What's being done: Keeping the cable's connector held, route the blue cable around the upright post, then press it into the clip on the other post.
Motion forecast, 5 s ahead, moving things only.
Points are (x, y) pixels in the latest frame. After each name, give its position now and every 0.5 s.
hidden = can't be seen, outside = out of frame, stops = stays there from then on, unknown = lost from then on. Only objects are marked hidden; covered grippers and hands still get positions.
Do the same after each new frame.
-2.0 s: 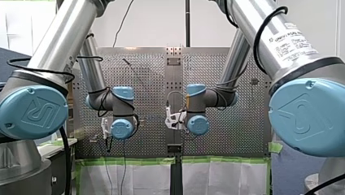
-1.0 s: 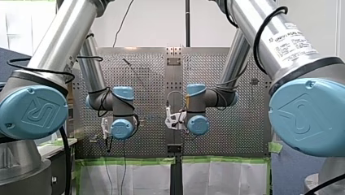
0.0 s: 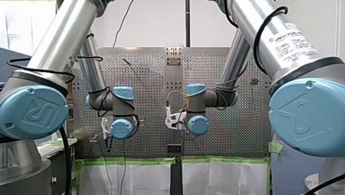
blue cable: (125, 156) (125, 156) (125, 156) (125, 156) (125, 156) (124, 157) (122, 158) (121, 159) (120, 159) (119, 157) (119, 153)
robot's left gripper: (135, 119) (135, 119) (135, 119) (135, 119) (135, 119) (135, 119) (133, 126) (132, 128) (132, 128) (133, 127) (128, 119)
robot's right gripper: (185, 115) (185, 115) (185, 115) (185, 115) (185, 115) (185, 115) (185, 115) (185, 115) (188, 132) (187, 132) (179, 114)

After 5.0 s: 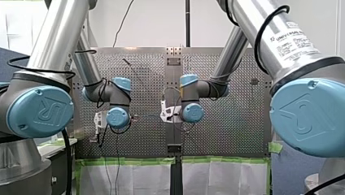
blue cable: (119, 153) (119, 144) (116, 135) (115, 129) (113, 124) (111, 120) (108, 118) (106, 118) (102, 116) (100, 117) (104, 120)
robot's left gripper: (128, 119) (127, 104) (124, 90) (122, 71) (120, 50) (118, 43) (117, 45) (112, 39) (111, 45) (115, 59) (117, 67)
robot's right gripper: (179, 114) (176, 96) (175, 72) (173, 63) (172, 54) (169, 42) (166, 41) (163, 46) (164, 48) (166, 57) (166, 67)

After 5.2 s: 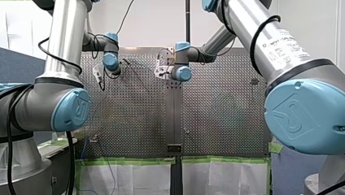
blue cable: (105, 121) (118, 123) (129, 124) (130, 124) (132, 123) (131, 122) (129, 122) (132, 122) (132, 123) (133, 122) (134, 120)
robot's left gripper: (118, 70) (122, 78) (124, 79) stops
robot's right gripper: (167, 71) (170, 82) (172, 97) (174, 112) (175, 125) (176, 135) (180, 147) (188, 165) (193, 172) (197, 163) (199, 150)

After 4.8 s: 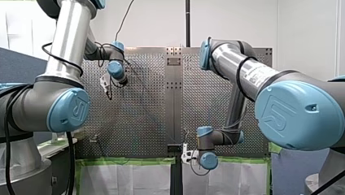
robot's left gripper: (125, 80) (124, 81) (124, 81) (124, 81) (125, 81) (123, 82) (121, 85) (119, 85) (115, 86) (117, 84) (117, 83)
robot's right gripper: (198, 155) (201, 142) (203, 136) (208, 146) (205, 143) stops

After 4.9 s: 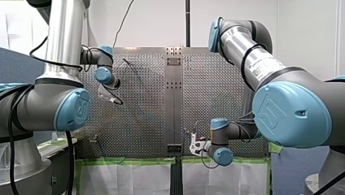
robot's left gripper: (118, 83) (116, 80) (114, 80) (115, 76) (115, 65) (115, 49) (117, 42) (117, 48) (119, 55) stops

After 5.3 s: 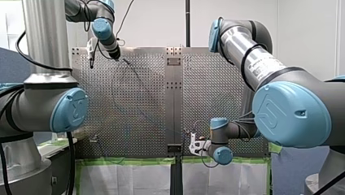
robot's left gripper: (119, 55) (117, 55) (128, 52) (144, 51) (148, 58) (150, 65) (150, 71) (147, 72) (142, 75) (143, 78) (141, 81)

